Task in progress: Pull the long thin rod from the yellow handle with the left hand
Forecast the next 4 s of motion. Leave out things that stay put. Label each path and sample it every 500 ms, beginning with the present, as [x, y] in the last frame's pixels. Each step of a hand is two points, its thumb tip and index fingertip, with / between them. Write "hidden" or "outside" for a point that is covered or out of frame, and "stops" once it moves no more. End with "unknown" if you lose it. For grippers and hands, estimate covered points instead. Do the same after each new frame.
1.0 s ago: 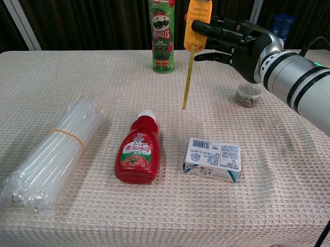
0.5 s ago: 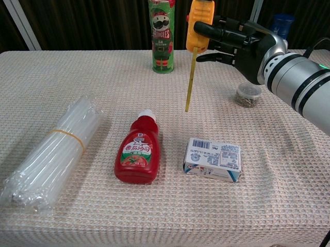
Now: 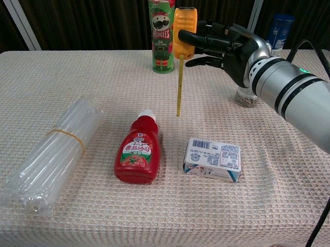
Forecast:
yellow handle with long thin rod: [184, 38] [169, 52] [153, 47] [142, 46] [140, 44] [140, 43] [141, 41] [146, 44] [156, 53]
left robot hand: outside outside [135, 15]/[135, 2] [145, 20]/[149, 7] [142, 12]/[145, 5] [138, 5]/[141, 2] [135, 2]/[139, 0] outside outside
right robot hand: [180, 35]/[191, 25] [164, 49]/[174, 34] [146, 43]/[159, 29] [135, 42]/[150, 27] [134, 41]/[148, 26] [134, 40]/[148, 26] [136, 41]/[149, 26] [142, 47]/[155, 32] [156, 60]/[165, 44]

